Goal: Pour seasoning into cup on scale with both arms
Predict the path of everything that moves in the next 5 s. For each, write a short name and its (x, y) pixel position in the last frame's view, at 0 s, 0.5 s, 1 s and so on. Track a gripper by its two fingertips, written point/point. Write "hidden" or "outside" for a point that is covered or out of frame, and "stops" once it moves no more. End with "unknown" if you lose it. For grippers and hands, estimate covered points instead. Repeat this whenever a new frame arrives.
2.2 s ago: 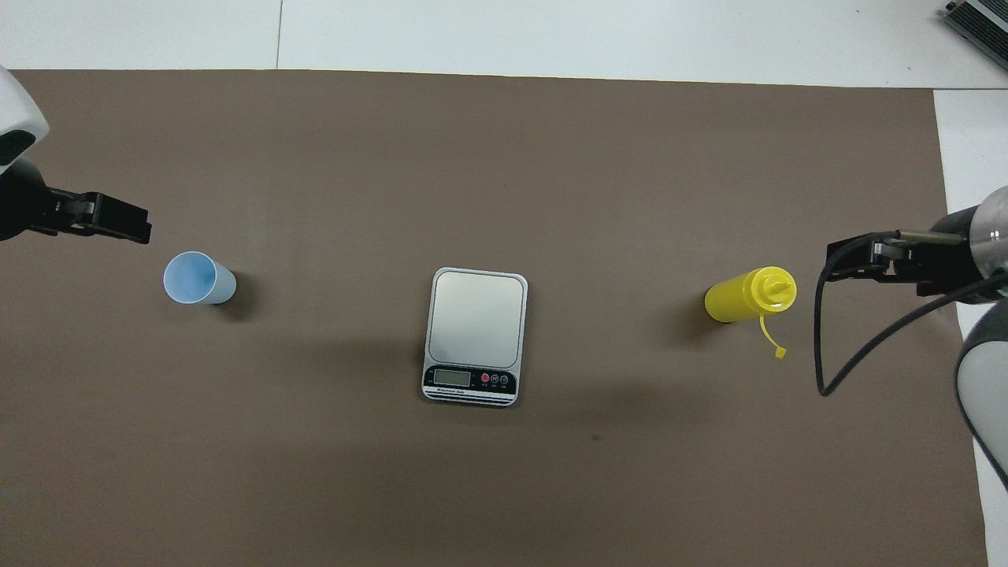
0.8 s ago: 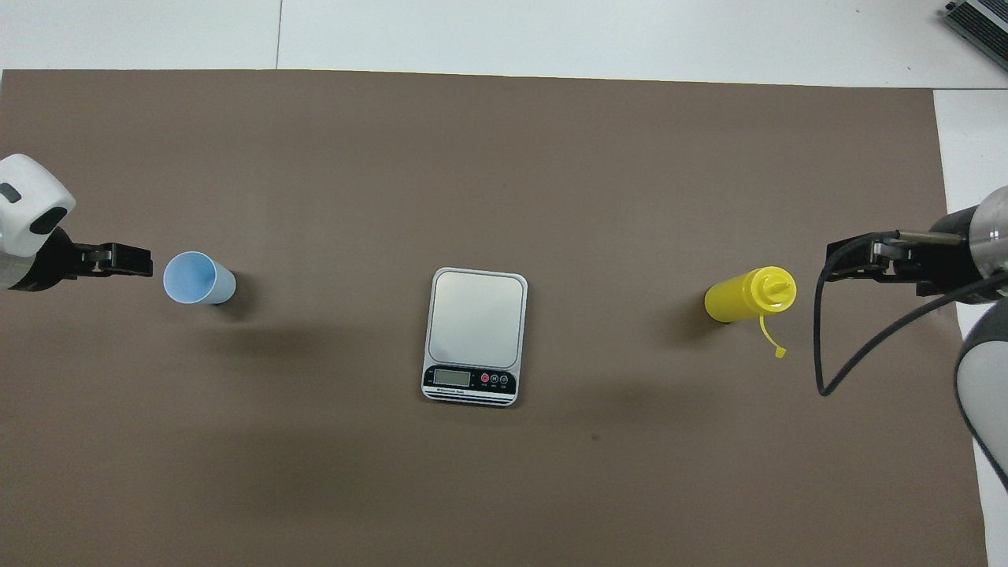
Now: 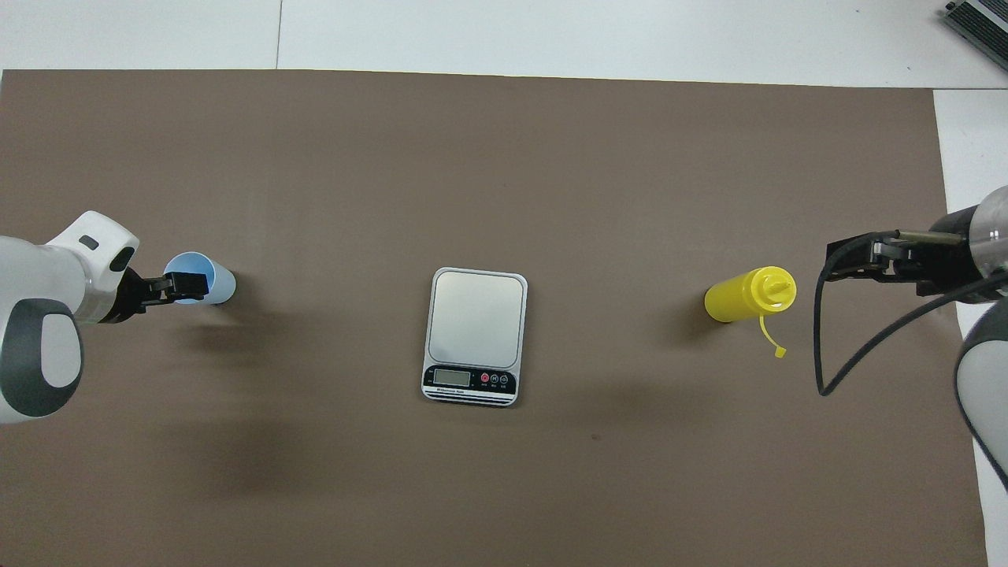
blue cup: (198, 279) (198, 277) (200, 273) (198, 273) (200, 273) (194, 256) (225, 226) (385, 260) (465, 297) (474, 306) (473, 306)
robot's left gripper: (194, 289)/(137, 303) (203, 289)/(151, 302) (192, 274)/(135, 289) (183, 270)/(127, 286) (196, 279)/(162, 289) (175, 264)/(174, 264) (224, 225)/(222, 225) (373, 255)/(371, 255) (443, 293)/(441, 293) (451, 304)/(449, 304) (460, 296)/(429, 299)

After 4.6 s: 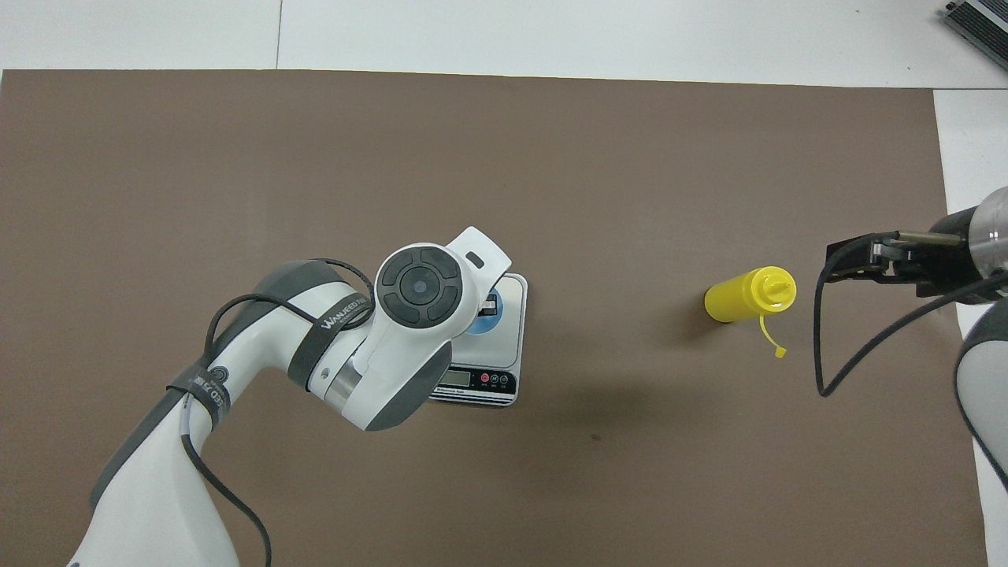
yellow squeeze bottle: (750, 294) (750, 294) (750, 294) (750, 294) (750, 294) (750, 294) (750, 294) (750, 294) (740, 292) (702, 263) (658, 250)
robot's left gripper: (451, 303)/(448, 303) (452, 280)/(409, 285) (359, 231)/(289, 235) (236, 231)/(157, 230) (143, 251)/(59, 244) (144, 255)/(61, 249) (114, 267)/(28, 265) (118, 270)/(33, 268) (114, 276)/(26, 273) (110, 272)/(21, 271) (107, 273)/(18, 271)
robot's right gripper: (919, 285)/(832, 272) (921, 285)/(835, 268) (937, 293)/(880, 232) (916, 301)/(885, 231) (854, 300)/(830, 239) (810, 318)/(790, 261) (786, 326)/(769, 269) (759, 327)/(743, 271) (730, 314)/(719, 275) (696, 288)/(688, 251) (645, 274)/(638, 237)

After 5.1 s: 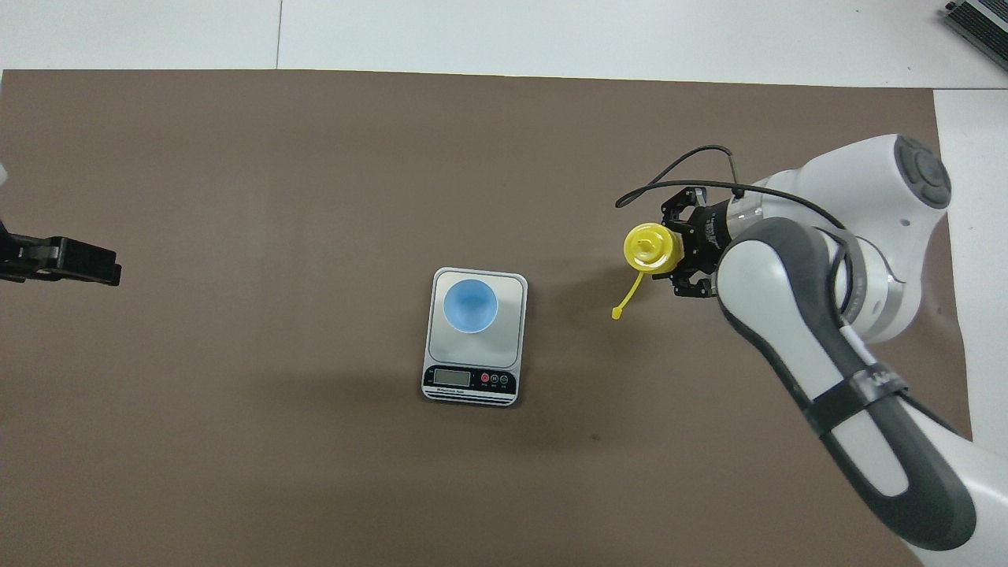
yellow squeeze bottle: (654, 249) (609, 247) (600, 215) (583, 205) (567, 208) (558, 212) (553, 213) (553, 212) (564, 206) (579, 216) (577, 228)
robot's right gripper: (640, 273)/(632, 237) (609, 244)/(600, 207) (602, 228)/(586, 192) (584, 226)/(562, 193) (575, 222)/(549, 193) (567, 223)/(537, 195) (563, 226)/(533, 198) (563, 225)/(533, 198) (573, 216)/(545, 188) (584, 227)/(566, 191) (582, 255)/(577, 215)

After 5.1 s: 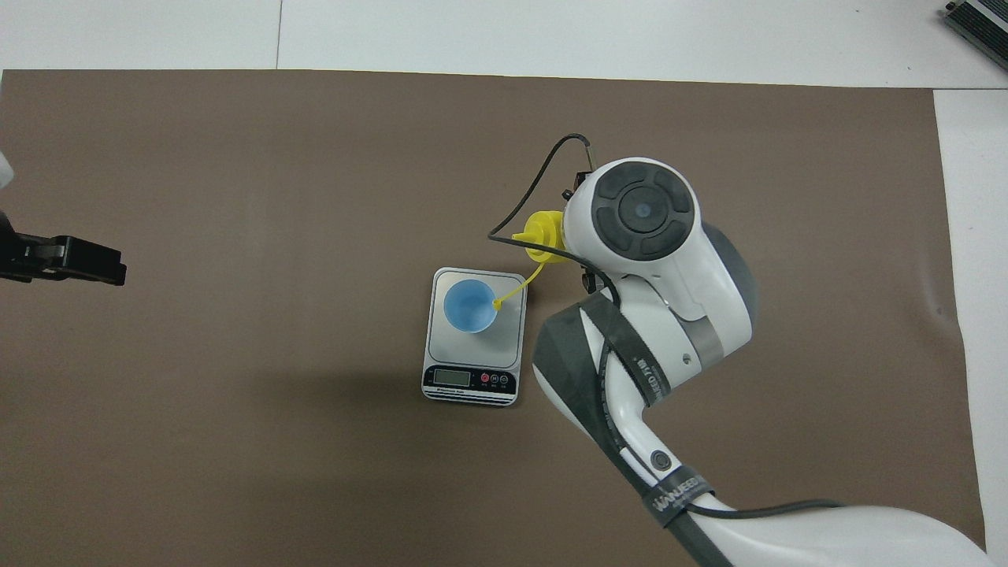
yellow squeeze bottle: (575, 232) (586, 235) (714, 257) (769, 273) (784, 284) (795, 285) stops
robot's right gripper: (588, 255)/(585, 215) (645, 268)/(641, 231) (713, 285)/(707, 249) (761, 296)/(755, 261) (787, 311)/(781, 276) (807, 306)/(801, 246) (850, 298)/(836, 235) (827, 299)/(776, 250) (873, 272)/(795, 253) (917, 266)/(829, 251) (919, 277)/(834, 264)

